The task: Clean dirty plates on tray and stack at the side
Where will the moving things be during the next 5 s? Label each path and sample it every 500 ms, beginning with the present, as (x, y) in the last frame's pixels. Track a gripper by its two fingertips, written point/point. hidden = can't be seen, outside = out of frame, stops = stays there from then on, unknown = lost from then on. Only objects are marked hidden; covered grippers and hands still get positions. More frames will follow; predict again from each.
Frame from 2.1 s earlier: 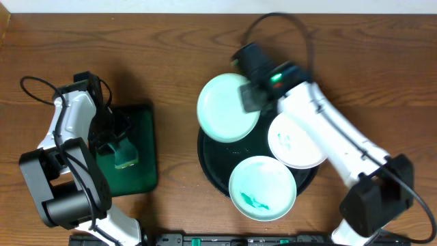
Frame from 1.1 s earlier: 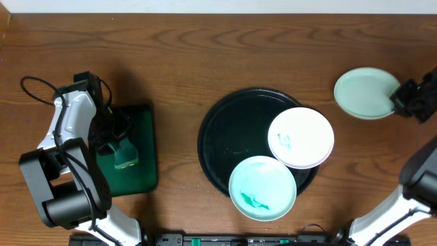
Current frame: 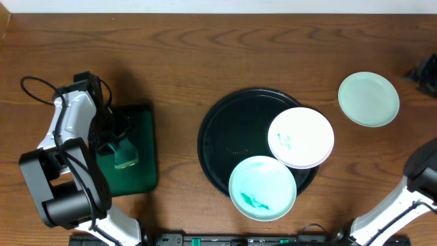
pale green plate: (262, 188) (262, 188) (262, 188) (262, 188) (262, 188) (261, 187) (260, 186) (255, 188) (248, 176) (242, 160) (237, 158)
robot's right gripper: (406, 76)/(418, 85) (329, 81)/(342, 85) (335, 110)/(351, 114) (326, 144)/(343, 149) (293, 156)/(311, 156) (281, 198)/(298, 198) (282, 197)/(293, 200) (283, 198)/(283, 198) (275, 174)/(275, 174) (273, 156)/(273, 156) (266, 156)/(266, 156)

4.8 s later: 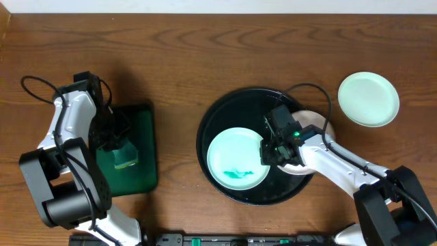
pale green plate: (238, 159) (235, 156) (232, 144) (232, 140) (231, 140) (230, 141) stops
green and yellow sponge: (123, 148) (123, 148) (123, 148) (123, 148) (123, 148) (123, 148) (124, 146) (125, 140) (127, 144) (139, 136) (192, 135)
robot's left gripper: (120, 147)/(129, 140) (121, 148)/(130, 142) (133, 144)/(134, 143) (126, 147)/(145, 138) (118, 143)/(136, 137) (112, 151)/(130, 145) (124, 149)/(125, 148) (121, 137)/(123, 136) (126, 144)/(127, 143) (133, 133)/(135, 132) (192, 135)/(193, 135)
robot's right gripper: (267, 156)/(267, 156) (264, 153)/(264, 153) (262, 141)/(262, 141) (262, 139)/(262, 139) (260, 140)/(260, 140) stops

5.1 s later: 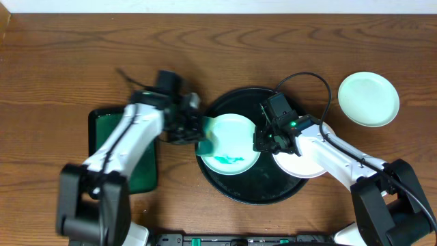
pale green plate: (230, 144) (230, 144) (232, 144) (230, 138) (219, 134) (223, 137) (229, 140) (232, 141) (233, 142) (231, 141) (229, 138)
white plate: (304, 147) (304, 147) (302, 151) (293, 171) (277, 178) (280, 175) (283, 175) (287, 175) (289, 174) (287, 175) (278, 180)
round black tray: (257, 145) (257, 145) (256, 146) (253, 149) (241, 149) (243, 148) (244, 148) (246, 149) (247, 150) (246, 150) (242, 149)
green and yellow sponge: (204, 136) (237, 144) (236, 149) (218, 138) (205, 131) (214, 136) (225, 140) (232, 143) (235, 143) (242, 143) (229, 138)
robot's left gripper: (205, 138)/(207, 138) (245, 149)/(246, 149) (231, 154)/(233, 154) (211, 140)/(213, 140) (194, 132)/(196, 132) (211, 138)/(213, 138) (232, 141)/(233, 141) (235, 143)/(237, 143) (236, 144)/(237, 145) (248, 147)/(250, 147) (212, 141)/(214, 141)
robot's right gripper: (259, 143)/(259, 143) (260, 143)/(260, 143) (262, 144)/(262, 144) (261, 145)/(261, 145) (264, 144)/(264, 144) (261, 137)/(261, 137) (259, 135)/(260, 135) (255, 128)/(266, 130) (258, 132)/(258, 132) stops

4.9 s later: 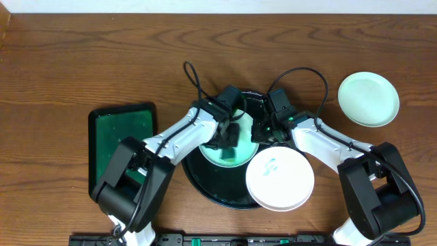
white plate: (280, 179) (272, 183) (264, 186) (259, 189) (269, 185) (279, 181) stops
green and yellow sponge: (229, 141) (229, 125) (228, 109) (228, 98) (221, 108) (214, 122) (221, 134) (236, 143) (243, 149) (235, 148) (211, 138)
robot's left gripper: (224, 144)/(226, 144) (200, 133)/(201, 133) (216, 120)/(218, 120) (227, 97)/(229, 97) (218, 107)/(219, 108) (211, 121)/(212, 122) (224, 133)/(225, 133) (237, 145)/(239, 145) (244, 154)/(246, 154) (228, 150)/(229, 150) (201, 138)/(202, 138)

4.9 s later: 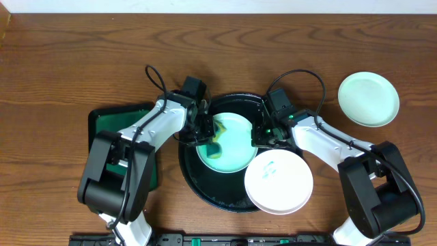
pale green plate: (227, 143) (225, 142) (224, 142) (223, 142) (222, 138) (217, 134) (211, 128) (210, 116) (232, 114) (241, 110) (249, 106)
green and yellow sponge: (214, 139) (196, 133) (171, 134) (140, 142) (127, 151) stops
robot's left gripper: (206, 141)/(208, 141) (194, 132)/(196, 132) (170, 134)/(172, 134) (124, 144)/(126, 143) (111, 151)/(128, 141) (103, 156)/(127, 140) (88, 151)/(111, 131) (66, 133)/(89, 109) (66, 134)/(89, 110) (73, 134)/(96, 110) (75, 134)/(98, 111)
robot's right gripper: (256, 140)/(256, 140) (254, 142)/(254, 142) (253, 141)/(253, 141) (252, 139)/(252, 139) (249, 128)/(249, 128) (249, 122)/(249, 122) (237, 115)/(237, 115) (238, 101)/(238, 101) (261, 97)/(261, 97) (260, 95)/(260, 95) (266, 90)/(266, 90)

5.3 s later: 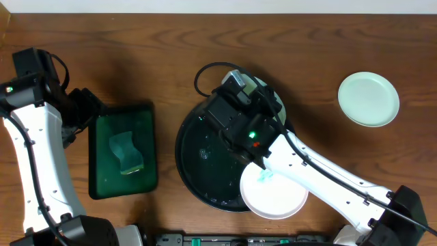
pale green plate: (254, 104) (253, 105) (295, 103) (336, 101) (369, 104) (375, 105) (368, 98) stops
robot's left gripper: (75, 135)/(99, 112) (75, 135)/(99, 112) (77, 138)/(101, 116) (87, 143)/(111, 123) (105, 134)/(131, 117) (110, 132)/(136, 116) (110, 132)/(136, 116) (105, 141)/(133, 127) (111, 164)/(138, 151) (115, 163)/(138, 152) (122, 153)/(143, 145)
robot's right gripper: (270, 88)/(270, 88) (268, 90)/(268, 90) (256, 100)/(256, 100) (355, 96)/(355, 96) (404, 134)/(404, 134) (397, 123)/(397, 123) (382, 116)/(385, 121) (359, 83)/(370, 90) (303, 124)/(312, 125) (304, 152)/(314, 154) (305, 158)/(317, 158)

